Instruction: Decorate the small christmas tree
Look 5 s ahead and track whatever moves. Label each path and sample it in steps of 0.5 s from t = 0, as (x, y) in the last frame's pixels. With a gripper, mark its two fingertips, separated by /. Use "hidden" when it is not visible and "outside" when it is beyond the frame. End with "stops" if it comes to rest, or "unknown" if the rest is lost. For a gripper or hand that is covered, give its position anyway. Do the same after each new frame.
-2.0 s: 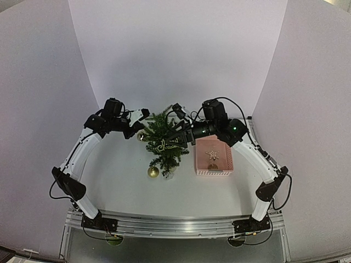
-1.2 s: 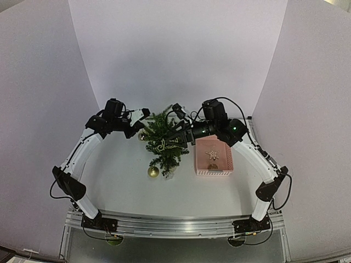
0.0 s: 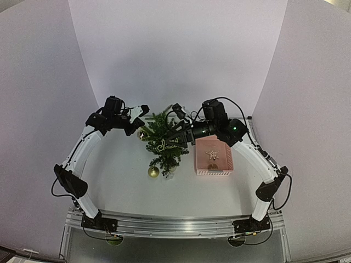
left gripper: (144, 123)/(144, 124) (145, 125)/(145, 127) (145, 125)/(145, 127) (141, 120)/(144, 127) (140, 119)/(143, 128) (127, 117)/(129, 122) (119, 124)/(120, 126) (118, 139)/(120, 141) stops
right gripper: (163, 137)/(165, 142) (163, 137)/(165, 142) (163, 137)/(165, 142) (163, 136)/(165, 142) (163, 136)/(166, 142) (184, 122)/(186, 125) (201, 124)/(205, 126) (206, 149)/(219, 153) (207, 166)/(219, 168) (208, 167)/(217, 168) (208, 158)/(214, 160)

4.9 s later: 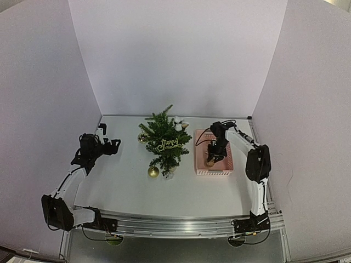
brown twine ball ornament: (210, 163) (213, 166) (211, 166) (211, 166) (214, 168) (216, 168) (218, 167) (219, 167) (218, 167) (218, 167) (217, 158)
left gripper: (120, 140)/(121, 141) (111, 140)/(122, 142) stops
right gripper: (207, 162)/(214, 163) (211, 146)/(213, 148) (212, 153)/(220, 154) (211, 161)/(221, 161) (209, 165)/(221, 166) (211, 168)/(221, 167) (215, 166)/(223, 166) (214, 166)/(224, 166) (213, 168)/(223, 168) (213, 168)/(222, 168) (213, 157)/(221, 157)

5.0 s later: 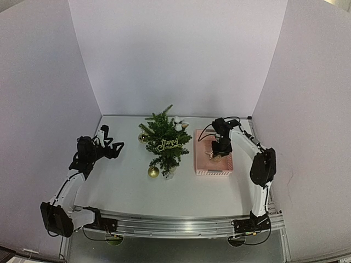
brown twine ball ornament: (217, 158) (211, 134) (183, 129) (161, 137) (147, 162) (149, 206) (151, 193) hidden hidden hidden hidden
left gripper: (113, 139)/(124, 144) (115, 124)/(124, 132) (128, 114)/(132, 124) (140, 119)/(139, 129) (146, 124)/(143, 132) (133, 120)/(132, 128) (124, 146)/(128, 156) (121, 152)/(127, 162) (130, 146)/(134, 156) (139, 138)/(142, 147) (146, 135)/(147, 143)
right gripper: (213, 157)/(221, 157) (210, 133)/(212, 135) (187, 128)/(186, 132) (165, 135)/(164, 140) (150, 141)/(150, 145) (150, 141)/(150, 145) (150, 157)/(151, 161) (149, 172)/(146, 182) (142, 158)/(138, 172) (143, 150)/(140, 160) (149, 139)/(147, 147)

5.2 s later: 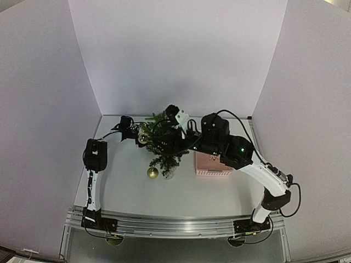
brown twine ball ornament: hidden hidden hidden hidden hidden (123, 132) (113, 136) (116, 143) (122, 143) (125, 143) (149, 143)
left gripper: (148, 136)/(149, 144) (152, 138)/(150, 146) (154, 140)/(152, 147) (153, 141)/(152, 147) (145, 137)/(145, 143) (124, 127)/(126, 136) (114, 130)/(117, 141) (119, 135)/(121, 149) (125, 136)/(126, 149) (127, 136)/(127, 149) (124, 131)/(127, 151)
right gripper: (152, 133)/(149, 141) (192, 113)/(180, 122) (196, 114)/(183, 122) (195, 115)/(183, 123) (192, 115)/(180, 124) (175, 117)/(165, 128) (148, 125)/(140, 136) (132, 134)/(126, 144) (123, 137)/(120, 144) (121, 141)/(121, 144) (145, 141)/(144, 145)

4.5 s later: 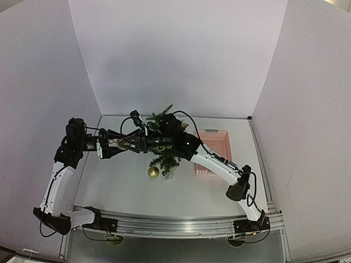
brown twine ball ornament: (123, 143) (148, 143) (173, 145) (196, 154) (204, 147) (202, 132) (201, 133) (200, 138) (200, 140) (199, 142) (198, 144)
left gripper: (127, 136)/(127, 149) (124, 131)/(127, 150) (122, 127)/(128, 151) (121, 128)/(131, 147) (121, 132)/(132, 147) stops
right gripper: (120, 141)/(119, 144) (144, 141)/(143, 145) (169, 143)/(167, 148) (192, 149)/(190, 154) (200, 143)/(198, 147) (198, 129)/(195, 133) (197, 130)/(194, 133) (195, 135)/(192, 137) (195, 137)/(193, 140) (195, 139)/(193, 142) (193, 141)/(191, 144)

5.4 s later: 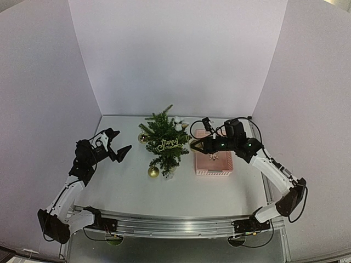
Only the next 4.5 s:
brown twine ball ornament: (196, 146) (195, 145) (194, 145) (193, 145) (188, 150) stops
right gripper: (192, 142)/(190, 146) (191, 142)/(189, 146) (190, 142)/(188, 146) (189, 142)/(187, 145) (190, 140)/(187, 146) (197, 146)/(198, 150) (204, 152)/(208, 153) (209, 156)/(217, 156) (211, 157)/(218, 157) (211, 158)/(216, 158)

